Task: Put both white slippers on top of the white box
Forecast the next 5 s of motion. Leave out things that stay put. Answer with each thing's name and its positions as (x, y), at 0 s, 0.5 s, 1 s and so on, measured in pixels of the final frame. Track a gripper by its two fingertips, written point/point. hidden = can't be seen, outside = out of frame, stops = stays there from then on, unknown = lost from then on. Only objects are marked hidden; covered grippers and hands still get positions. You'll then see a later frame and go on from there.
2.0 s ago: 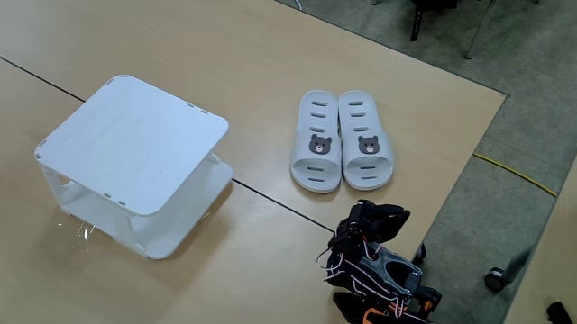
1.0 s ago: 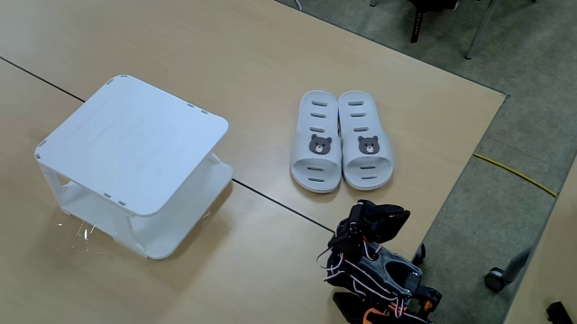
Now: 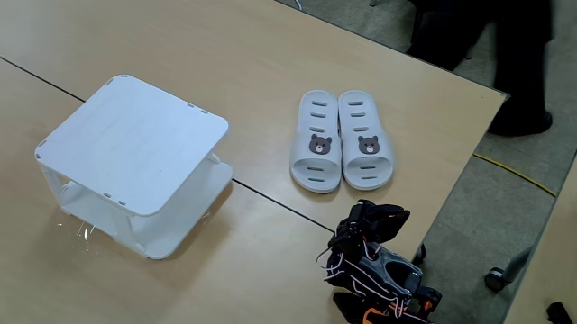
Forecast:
white slipper with bear face: (316, 141) (316, 141) (316, 141) (316, 141) (316, 141) (316, 141) (316, 141) (316, 140) (313, 125) (258, 97) (200, 98)
black robot gripper: (409, 212)/(408, 215) (369, 199)/(368, 204) (328, 187)/(327, 192) (300, 175)/(298, 182) (318, 162)/(314, 174) (317, 143)/(311, 158) (323, 128)/(318, 153) (322, 128)/(318, 151) (318, 111)/(316, 122) (272, 87)/(270, 98) (218, 88)/(219, 99)

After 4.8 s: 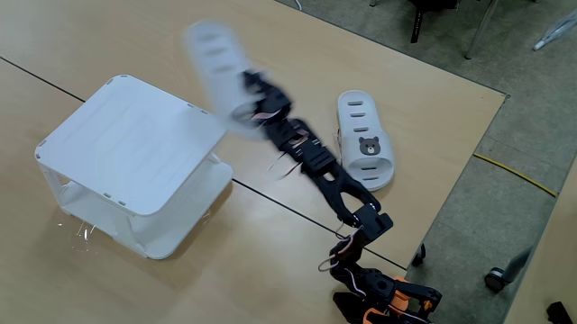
white slipper with bear face: (225, 80) (162, 124) (110, 158) (105, 160) (106, 167) stops
black robot gripper: (243, 73)/(243, 84) (181, 110)/(183, 122) (128, 140)/(132, 153) (117, 141)/(124, 158) (118, 145)/(127, 170) (134, 144)/(138, 169) (164, 138)/(162, 160) (243, 103)/(237, 104) (257, 165)/(254, 170) (330, 167)/(326, 177) (365, 162)/(361, 174)

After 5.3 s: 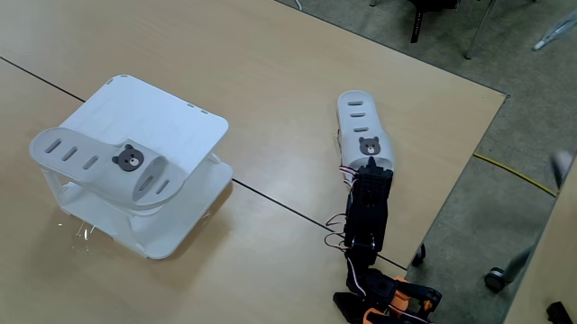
white slipper with bear face: (365, 141) (365, 141) (367, 112) (368, 83) (328, 61) (232, 63) (169, 104) (150, 104) (141, 103) (145, 111) (148, 119)
black robot gripper: (371, 157)/(367, 169) (374, 139)/(369, 157) (373, 107)/(368, 124) (371, 75)/(368, 90) (334, 54)/(331, 67) (247, 58)/(247, 72) (191, 92)/(193, 103) (167, 91)/(169, 103) (161, 91)/(165, 105) (174, 97)/(176, 114) (188, 103)/(188, 124)

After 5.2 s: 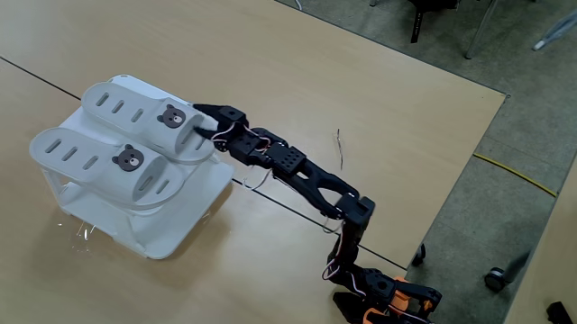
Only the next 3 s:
black robot gripper: (193, 105)/(193, 128) (249, 95)/(242, 96) (295, 157)/(288, 157) (328, 171)/(321, 170) (361, 185)/(354, 185) (392, 200)/(389, 203) (411, 210)/(409, 214)

